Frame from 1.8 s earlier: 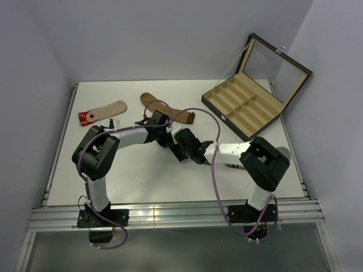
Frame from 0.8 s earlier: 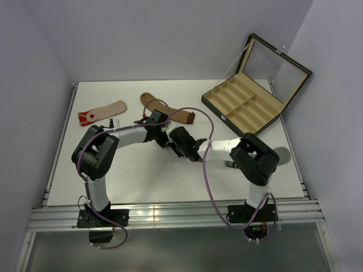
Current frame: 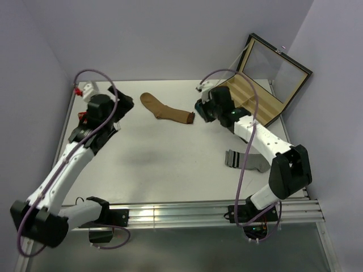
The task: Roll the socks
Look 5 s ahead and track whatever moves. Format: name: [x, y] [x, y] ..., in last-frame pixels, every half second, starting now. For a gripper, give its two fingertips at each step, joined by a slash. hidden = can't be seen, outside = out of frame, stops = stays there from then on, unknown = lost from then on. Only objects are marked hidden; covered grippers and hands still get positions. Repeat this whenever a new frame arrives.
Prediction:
dark green rolled sock: [201, 109] [221, 97] [219, 100] [217, 101] [217, 102] [217, 103] stops
robot's left gripper: [116, 111]/[130, 98] [91, 120]/[109, 110] [92, 120]/[110, 111] [93, 120]/[112, 111] [93, 120]/[112, 112] [93, 120]/[112, 112] [93, 120]/[112, 112] [93, 120]/[112, 112] [93, 120]/[111, 111] [89, 119]/[107, 110] [85, 120]/[104, 110]
robot's right gripper: [202, 115]/[205, 112] [223, 101]/[226, 99] [221, 105]/[224, 103] [217, 104]/[220, 102] [216, 108]/[220, 106] [216, 108]/[223, 105] [216, 108]/[224, 104] [217, 108]/[221, 106] [217, 108]/[226, 106] [220, 97]/[236, 96] [224, 140]/[239, 145]

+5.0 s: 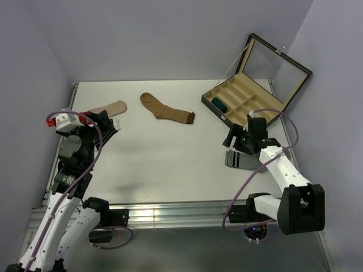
grey sock with black cuff stripes: [258, 159] [227, 156] [195, 154] [174, 154] [174, 149] [175, 137] [176, 130] [176, 130] [176, 130] [178, 131] [182, 133]
brown sock: [166, 110] [166, 110] [166, 110] [166, 110] [165, 109] [162, 104] [161, 101] stops
robot's right gripper: [224, 143]/[239, 148] [211, 154]/[225, 158] [143, 163]/[155, 157] [162, 166]/[173, 158] [180, 144]/[189, 141] [173, 125]/[182, 121] [180, 125]/[189, 119] [164, 139]/[172, 132] [169, 147]/[177, 140] [171, 147]/[179, 140] [173, 149]/[182, 140]

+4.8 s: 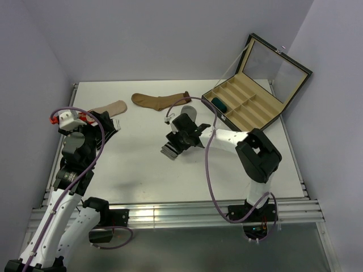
robot's left gripper: [86, 121]/[105, 111] [87, 121]/[106, 111] [87, 121]/[106, 112] [88, 122]/[107, 112] [110, 133]/[125, 123] [136, 152]/[147, 143] [144, 159]/[152, 154] [151, 153]/[158, 149] [158, 148]/[160, 147] [161, 146]/[162, 145] [161, 146]/[163, 145]
robot's right gripper: [176, 150]/[185, 142] [167, 158]/[175, 148] [168, 163]/[174, 153] [169, 156]/[170, 156] [166, 157]/[166, 157] [165, 155]/[165, 155] [167, 154]/[167, 154] [168, 154]/[168, 154] [168, 153]/[168, 154] [169, 149]/[174, 148] [165, 148]/[167, 147]

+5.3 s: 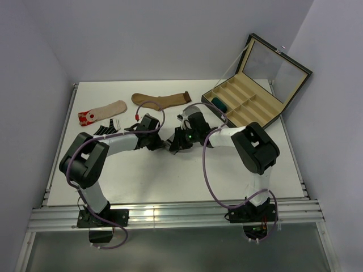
robot's left gripper: [162, 146]/[163, 145] [162, 146]/[164, 145] [161, 146]/[164, 145] [152, 154]/[161, 149] [159, 148]/[164, 144] [164, 144]/[167, 141] [165, 143]/[169, 141] [165, 143]/[168, 141] [165, 143]/[169, 141] [158, 150]/[165, 144] [166, 149]/[172, 144]
robot's right gripper: [170, 149]/[173, 149] [169, 149]/[174, 146] [174, 149]/[174, 149] [175, 149]/[175, 149] [175, 149]/[175, 149] [175, 149]/[176, 149] [173, 146]/[178, 143] [173, 149]/[177, 146] [175, 148]/[176, 148] [179, 149]/[179, 149] [180, 151]/[180, 151]

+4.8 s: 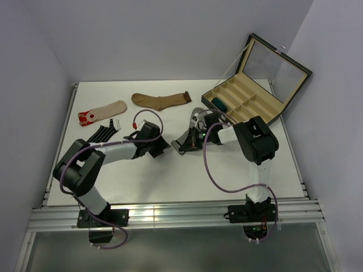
robot's left gripper: [163, 151]/[169, 145] [169, 147]/[173, 143] [173, 145]/[176, 143] [175, 145]/[178, 143] [175, 145]/[178, 143] [168, 148]/[173, 143] [161, 151]/[166, 146] [164, 152]/[170, 147] [167, 150]/[172, 146] [172, 147]/[172, 147] [172, 147]/[172, 147]
robot's right gripper: [180, 151]/[180, 151] [180, 151]/[180, 151] [181, 149]/[186, 149] [181, 146]/[185, 144] [182, 151]/[186, 148] [179, 150]/[179, 150] [175, 155]/[175, 155] [177, 156]/[177, 156] [177, 156]/[177, 156] [177, 154]/[180, 154] [173, 152]/[178, 147]

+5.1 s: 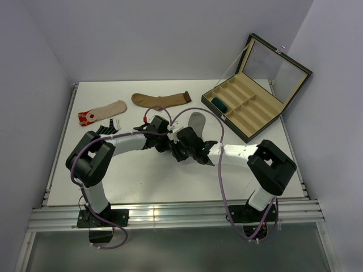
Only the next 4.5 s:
robot's left gripper: [172, 147]/[172, 147] [171, 147]/[171, 147] [165, 151]/[171, 146] [166, 149]/[172, 144] [171, 149]/[177, 144] [176, 146]/[176, 146] [173, 145]/[173, 145] [173, 145]/[173, 145] [167, 148]/[173, 144] [165, 150]/[173, 143]
robot's right gripper: [173, 155]/[179, 150] [176, 154]/[177, 153] [177, 152]/[177, 152] [182, 153]/[182, 153] [183, 153]/[183, 153] [183, 152]/[185, 152] [179, 148]/[185, 145] [177, 156]/[182, 152] [178, 154]/[178, 154] [181, 152]/[181, 152]

